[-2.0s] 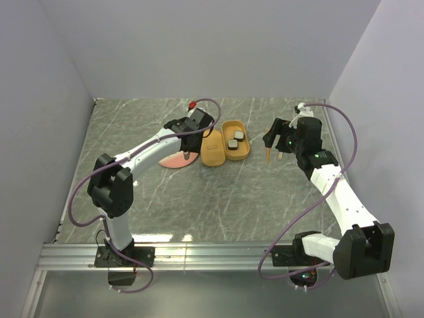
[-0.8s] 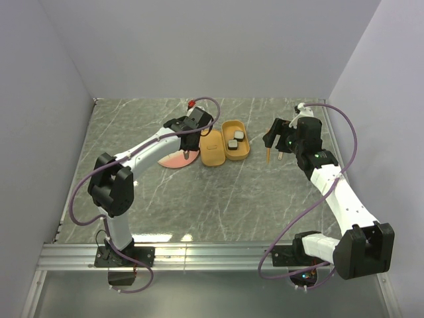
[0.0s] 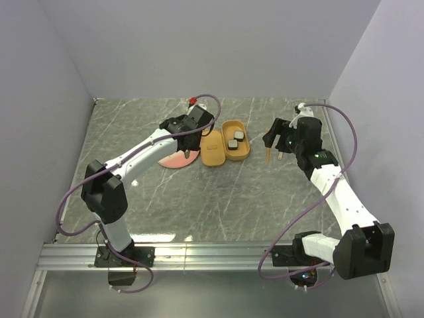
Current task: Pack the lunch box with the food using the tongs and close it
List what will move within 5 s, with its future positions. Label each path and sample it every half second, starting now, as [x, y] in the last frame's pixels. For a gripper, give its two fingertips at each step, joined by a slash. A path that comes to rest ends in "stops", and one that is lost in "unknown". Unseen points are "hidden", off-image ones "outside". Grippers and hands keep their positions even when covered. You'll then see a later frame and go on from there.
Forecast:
metal tongs: [189, 142] [205, 145] [218, 151] [222, 155] [226, 156] [229, 157] [226, 157] [206, 145] [171, 141] [145, 148] [141, 155]
robot's left gripper: [186, 144]/[192, 145] [203, 145]/[209, 147] [216, 153]/[222, 156] [218, 158]/[224, 160] [221, 158]/[226, 160] [223, 160]/[228, 162] [223, 158]/[228, 161] [218, 141]/[224, 144] [153, 137]/[159, 137] [133, 147]/[139, 148] [134, 155]/[139, 156]

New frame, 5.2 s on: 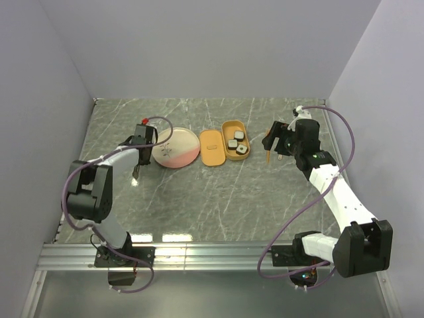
metal tongs: [141, 157] [141, 145] [140, 142] stops
orange utensil: [268, 146] [268, 146] [268, 146] [268, 146] [268, 146] [268, 146] [269, 146] [271, 146] [269, 141] [261, 124] [240, 122]
robot's left gripper: [136, 159]/[141, 160] [137, 150]/[144, 151] [130, 148]/[146, 150] [123, 133]/[145, 133] [120, 112]/[144, 106] [121, 120]/[145, 114] [119, 123]/[144, 117] stops
robot's right gripper: [263, 140]/[281, 144] [265, 139]/[283, 143] [265, 139]/[282, 143] [265, 139]/[282, 143] [269, 138]/[282, 140] [266, 147]/[276, 149] [266, 149]/[273, 150] [271, 146]/[273, 146] [272, 146]/[272, 146] [266, 127]/[266, 127] [239, 124]/[240, 124]

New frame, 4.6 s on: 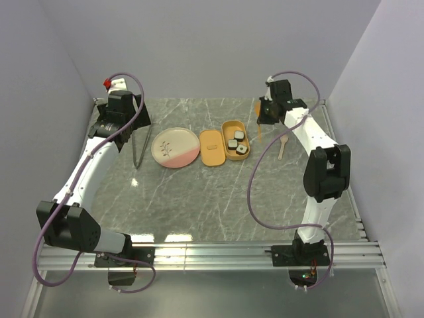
orange utensil: [258, 120] [238, 125] [235, 133] [233, 136] [233, 139] stops
robot's left gripper: [119, 123]/[143, 117] [120, 124]/[144, 118] [119, 127]/[143, 121] [119, 127]/[143, 122] [119, 130]/[143, 125] [119, 131]/[143, 126] stops
robot's right gripper: [258, 122]/[259, 122] [236, 128]/[237, 128] [235, 134]/[236, 134] [233, 136]/[233, 136] [231, 140]/[232, 140] [231, 140]/[233, 140] [230, 135]/[235, 135] [246, 117]/[251, 117] [278, 132]/[283, 133] [282, 144]/[287, 146] [280, 150]/[285, 151]

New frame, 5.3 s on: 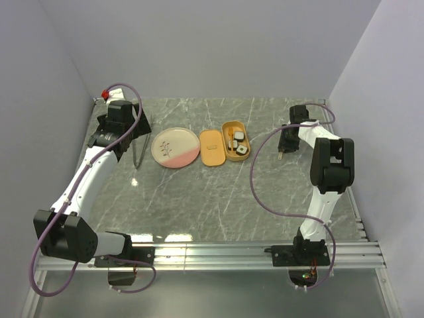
beige spoon: [282, 146] [282, 146] [283, 146] [276, 135] [248, 129] [239, 135] [239, 137] stops
robot's left gripper: [120, 133]/[144, 125] [121, 131]/[144, 124] [122, 132]/[145, 124] [124, 131]/[147, 124] [124, 132]/[147, 125] [120, 133]/[144, 126] [119, 136]/[142, 128] [119, 137]/[142, 129] [119, 137]/[142, 129] [119, 137]/[143, 129] [154, 137]/[176, 134]
robot's right gripper: [280, 150]/[285, 152] [281, 148]/[283, 148] [282, 148]/[284, 149] [275, 137]/[277, 138] [243, 126]/[245, 126] [239, 137]/[242, 137] [239, 139]/[241, 139] [239, 140]/[242, 140] [237, 140]/[242, 140] [237, 138]/[243, 137] [240, 128]/[246, 128]

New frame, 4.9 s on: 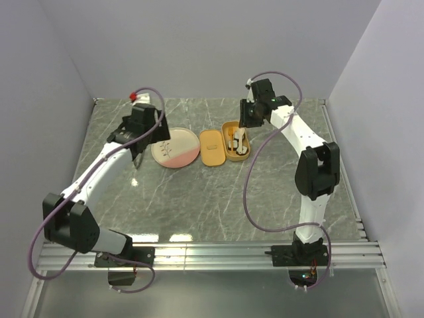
orange utensil: [231, 140] [231, 140] [231, 140] [232, 140] [233, 140] [239, 138] stops
robot's left gripper: [142, 136]/[165, 133] [188, 149]/[207, 147] [196, 160]/[211, 159] [200, 163]/[212, 162] [204, 160]/[207, 160] [205, 158]/[206, 158] [197, 154]/[197, 154] [196, 139]/[196, 139] [197, 133]/[198, 133] [190, 147]/[199, 147] [193, 148]/[196, 148]
robot's right gripper: [239, 127]/[246, 127] [246, 142]/[252, 142] [254, 144]/[261, 145] [255, 144]/[261, 144] [255, 144]/[261, 144] [256, 143]/[262, 143] [257, 140]/[264, 141] stops

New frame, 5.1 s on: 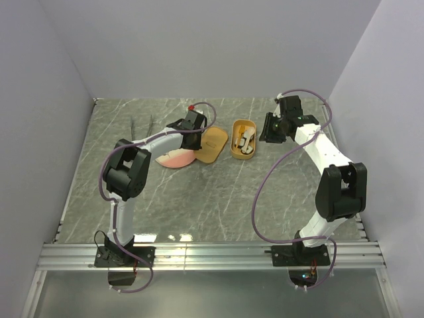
orange lunch box lid: [211, 145] [209, 144] [210, 143] [213, 142] [211, 156] stops
robot's left gripper: [194, 148]/[196, 148] [195, 151]/[195, 151] [196, 146]/[196, 146] [202, 136]/[202, 136] [213, 129]/[213, 129] [190, 151]/[204, 152] [167, 141]/[188, 141] [164, 145]/[185, 145] [163, 147]/[184, 147] [163, 147]/[182, 147] [161, 146]/[181, 146]
robot's right gripper: [260, 139]/[265, 140] [260, 139]/[265, 141] [259, 140]/[265, 142] [259, 142]/[265, 143] [259, 145]/[264, 146] [221, 156]/[227, 156] [210, 173]/[215, 173] [214, 170]/[219, 171] [215, 167]/[220, 167] stops

